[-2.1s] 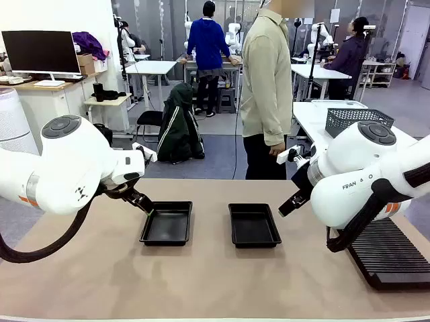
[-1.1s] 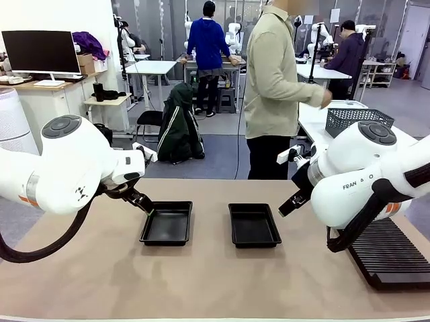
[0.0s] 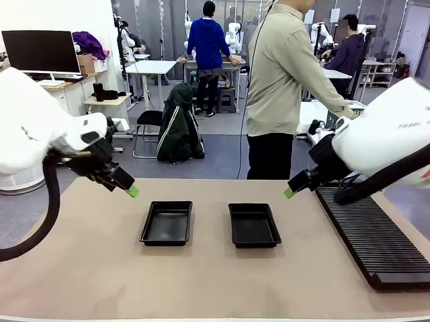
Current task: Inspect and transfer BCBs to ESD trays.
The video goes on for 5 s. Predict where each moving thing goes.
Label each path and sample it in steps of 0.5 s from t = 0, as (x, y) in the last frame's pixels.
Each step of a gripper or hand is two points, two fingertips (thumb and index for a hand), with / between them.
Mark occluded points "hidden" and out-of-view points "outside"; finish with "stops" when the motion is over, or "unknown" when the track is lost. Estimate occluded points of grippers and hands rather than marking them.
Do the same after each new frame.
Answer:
green circuit board: hidden hidden hidden (355, 104) (342, 89) (333, 76) (338, 76) (338, 79) (337, 81) stops
hand on the left: (357, 123)/(361, 128) (357, 124)/(362, 129) (359, 119)/(365, 122) (360, 106)/(367, 103) (348, 91)/(352, 93) (339, 79)/(342, 84) (336, 80)/(339, 85) (315, 98)/(315, 103) (317, 97)/(316, 101) (323, 91)/(323, 96) (329, 86)/(330, 90)
hand on the right: outside outside outside outside outside (330, 76)/(337, 74) (333, 78)/(343, 73) (329, 82)/(345, 68) (328, 82)/(344, 70) (328, 82)/(339, 74) (327, 81)/(334, 78)
robot's left gripper: (135, 195)/(115, 188) (124, 178)/(108, 182) (108, 152)/(105, 171) (99, 144)/(105, 170) (94, 147)/(100, 176) (94, 145)/(99, 175) (93, 145)/(97, 175) (92, 144)/(97, 175) (68, 146)/(78, 179) (58, 149)/(67, 182) (54, 147)/(63, 180)
robot's right gripper: (310, 188)/(288, 194) (325, 182)/(308, 177) (332, 180)/(323, 162) (336, 173)/(339, 145) (349, 176)/(356, 145) (360, 176)/(368, 145) (363, 174)/(372, 143) (364, 175)/(371, 144) (373, 179)/(378, 147) (378, 179)/(385, 148) (381, 183)/(386, 151)

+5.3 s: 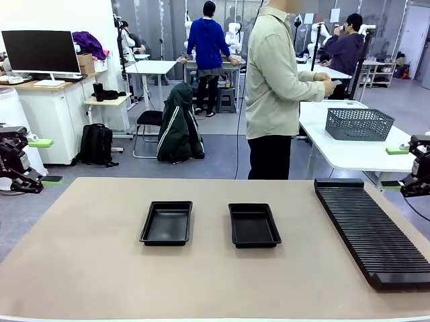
green circuit board: (334, 83) (334, 84) (334, 85) (336, 84) (340, 83) (345, 81) (345, 82) (343, 84) stops
hand on the left: (333, 82)/(335, 87) (332, 83)/(335, 87) (332, 83)/(335, 87) (334, 83)/(336, 87) (338, 81)/(341, 87) (343, 80)/(346, 88) (344, 81)/(345, 89) (342, 85)/(341, 90) stops

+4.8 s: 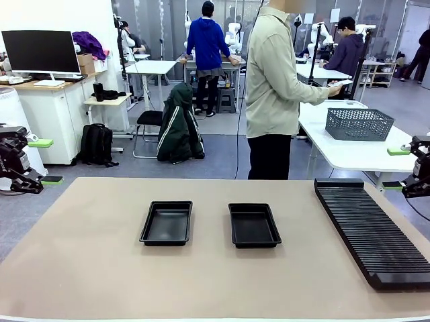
green circuit board: (341, 84) (335, 82) (328, 81) (329, 79) (328, 79) (320, 86) (329, 98) (338, 109) (362, 154) (363, 189) (362, 203)
hand on the left: (341, 85)/(339, 90) (339, 82)/(337, 88) (336, 80)/(334, 85) (329, 86)/(327, 91) (322, 86)/(322, 91) (318, 89)/(317, 93) (289, 108)/(289, 113) (260, 127)/(261, 133) (244, 145)/(243, 151) (237, 152)/(237, 158) (233, 156)/(233, 162)
hand on the right: (331, 85)/(337, 82) (326, 84)/(335, 79) (320, 83)/(334, 72) (322, 81)/(339, 70) (325, 81)/(338, 76) (322, 85)/(326, 89) (333, 93)/(337, 96) (343, 101)/(348, 103) (365, 145)/(368, 148) (368, 179)/(369, 182) (367, 194)/(366, 198)

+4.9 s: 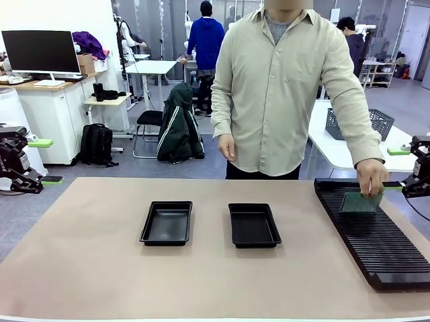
hand on the left: (233, 156)/(233, 161) (232, 159)/(231, 164) (232, 164)/(230, 170) (219, 176)/(216, 182) (230, 177)/(226, 183) (240, 179)/(236, 184) (258, 172)/(254, 178) (287, 156)/(284, 161) (316, 139)/(314, 144) (331, 134)/(332, 139) (346, 130)/(350, 134)
hand on the right: (367, 194)/(365, 197) (368, 197)/(366, 200) (368, 178)/(381, 182) (317, 156)/(324, 160) (307, 150)/(310, 153) (296, 143)/(297, 147) (290, 139)/(289, 144) outside outside outside outside
robot's right gripper: (384, 185)/(389, 154) (384, 185)/(389, 154) (384, 185)/(389, 154) (384, 185)/(389, 154) (394, 172)/(396, 142) (406, 147)/(401, 126) (411, 138)/(412, 136) (420, 142)/outside (415, 134)/outside stops

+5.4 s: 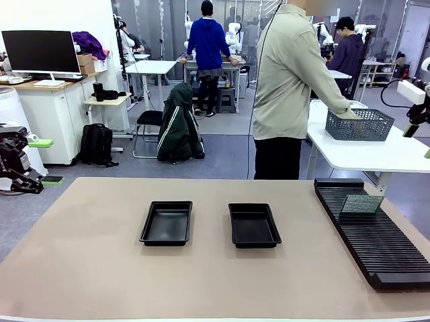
green circuit board: hidden (361, 105) (356, 95) (349, 81) (348, 82) (348, 87) stops
hand on the left: (358, 126)/(364, 129) (364, 111)/(371, 109) (362, 94)/(367, 94) (354, 80)/(358, 85) (349, 81)/(351, 85) (337, 89)/(338, 94) (342, 87)/(344, 91) (347, 89)/(349, 93) (346, 89)/(349, 94) (345, 90)/(348, 95) (345, 86)/(347, 94)
hand on the right: outside (311, 101)/(316, 100) (326, 92)/(333, 90) (345, 80)/(357, 77) (340, 83)/(358, 73) (339, 86)/(357, 76) (341, 85)/(351, 83) (337, 85)/(342, 85) (335, 86)/(340, 87) (336, 86)/(341, 87) (333, 86)/(340, 85)
robot's right gripper: (406, 139)/(427, 158) (390, 154)/(407, 174) (378, 167)/(394, 188) (369, 178)/(383, 198) (364, 183)/(378, 203) (363, 188)/(375, 208) (364, 192)/(373, 208) (366, 197)/(372, 208) (365, 199)/(368, 205) (366, 201)/(367, 202) (366, 202)/(366, 202)

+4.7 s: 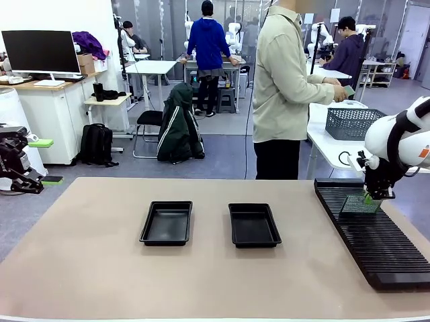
green circuit board: (362, 204) (362, 205) (362, 205) (368, 195) (376, 182) (396, 162) (407, 139) (414, 126) (418, 131) (429, 162) hidden
green circuit board: (346, 91) (349, 89) (349, 86) (351, 85) (347, 81) (325, 91) (310, 105) (323, 119) (354, 145) (371, 201) (365, 215)
hand on the left: (345, 91)/(347, 96) (346, 83)/(347, 93) (350, 88)/(348, 93) (349, 89)/(347, 93) (347, 81)/(344, 89) (323, 86)/(325, 97) (304, 106)/(300, 115) (277, 129)/(276, 135) (256, 141)/(261, 144) (247, 145)/(254, 148) (243, 146)/(251, 149)
hand on the right: (337, 86)/(342, 87) (330, 87)/(339, 84) (328, 89)/(335, 87) (328, 90)/(335, 88) (335, 81)/(343, 77) (324, 89)/(329, 93) (313, 100)/(318, 104) (329, 112)/(332, 116) (359, 136)/(363, 140) (375, 189)/(373, 193) (371, 205)/(369, 209)
robot's right gripper: (366, 201)/(366, 202) (366, 202)/(366, 202) (366, 201)/(367, 202) (372, 192)/(372, 192) (380, 179)/(381, 179) (401, 158)/(401, 158) (416, 134)/(416, 134) (425, 118)/(425, 118) (422, 126)/(423, 126) outside outside

